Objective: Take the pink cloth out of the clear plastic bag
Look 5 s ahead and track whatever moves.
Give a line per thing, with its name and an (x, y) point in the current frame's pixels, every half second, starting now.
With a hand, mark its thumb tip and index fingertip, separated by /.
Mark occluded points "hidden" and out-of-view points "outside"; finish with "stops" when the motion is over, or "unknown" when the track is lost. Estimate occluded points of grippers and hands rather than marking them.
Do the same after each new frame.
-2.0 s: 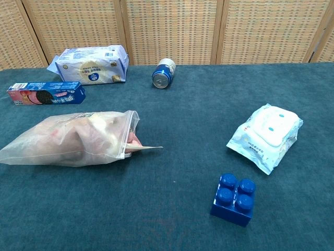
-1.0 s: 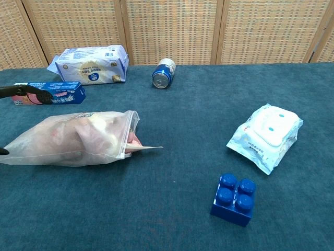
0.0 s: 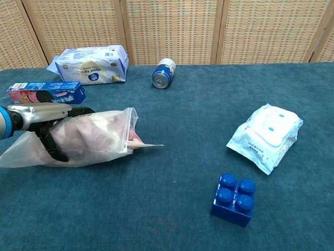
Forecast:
clear plastic bag: (75, 139) (76, 124) (97, 82) (144, 63) (170, 56) (184, 53) (191, 46) (198, 43) (205, 39) (207, 38) (214, 36)
pink cloth with white ribbon: (86, 138) (82, 121) (103, 78) (149, 58) (175, 51) (189, 48) (196, 41) (203, 38) (209, 35) (211, 34) (216, 32)
left robot hand: (68, 160)/(97, 115) (81, 135)/(98, 100) (103, 98)/(108, 53) (146, 83)/(146, 36) (170, 78)/(170, 29) (182, 76)/(185, 25) (189, 69)/(191, 17) (196, 67)/(197, 15) (201, 64)/(202, 12) (203, 62)/(204, 10) (210, 60)/(210, 8)
right robot hand: outside outside outside outside (330, 44)/(315, 24) (303, 25)/(291, 12) (285, 12)/(275, 2) (270, 13)/(261, 1) (250, 19)/(243, 3) (240, 23)/(233, 4) (233, 25)/(225, 6)

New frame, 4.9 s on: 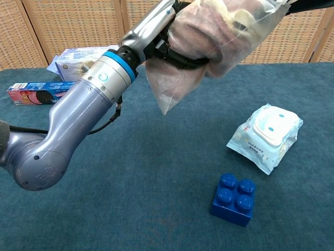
clear plastic bag: (213, 37) (218, 33) (218, 31) (215, 30) (214, 29) (207, 34) (195, 48) (190, 94) (180, 119) (166, 119) (162, 119)
pink cloth with white ribbon: (216, 33) (218, 30) (218, 28) (216, 27) (215, 26) (215, 29) (211, 41) (200, 83) (183, 104) (170, 104) (166, 104)
left robot hand: (209, 61)/(209, 8) (215, 56)/(213, 4) (217, 55)/(216, 3) (217, 54)/(216, 1) (214, 53)/(213, 0) (199, 55)/(202, 0) (164, 68)/(175, 5) (114, 87)/(132, 24) (87, 114)/(112, 58) (104, 142)/(132, 94) (127, 154)/(154, 112)
right robot hand: (233, 25)/(226, 5) (230, 28)/(220, 7) (223, 32)/(213, 10) (218, 28)/(210, 10) (216, 26)/(210, 10) (235, 24)/(224, 6) (237, 38)/(223, 13) (219, 65)/(197, 40) (198, 74)/(173, 51) (185, 71)/(164, 49) (180, 68)/(161, 48)

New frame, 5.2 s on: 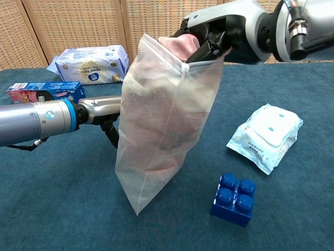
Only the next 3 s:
clear plastic bag: (162, 118) (163, 117) (164, 113) (152, 108) (98, 110) (35, 101) (29, 106)
pink cloth with white ribbon: (166, 104) (166, 102) (176, 96) (201, 84) (243, 85) (273, 101) (269, 118)
left robot hand: (133, 155)/(159, 115) (142, 150)/(159, 127) (132, 139)/(143, 124) (97, 122)/(110, 101) (57, 106)/(64, 89) outside outside
right robot hand: (180, 67)/(160, 47) (179, 68)/(160, 46) (189, 67)/(177, 42) (213, 64)/(217, 35) (244, 64)/(254, 37) (277, 72)/(275, 38) (305, 78)/(286, 13)

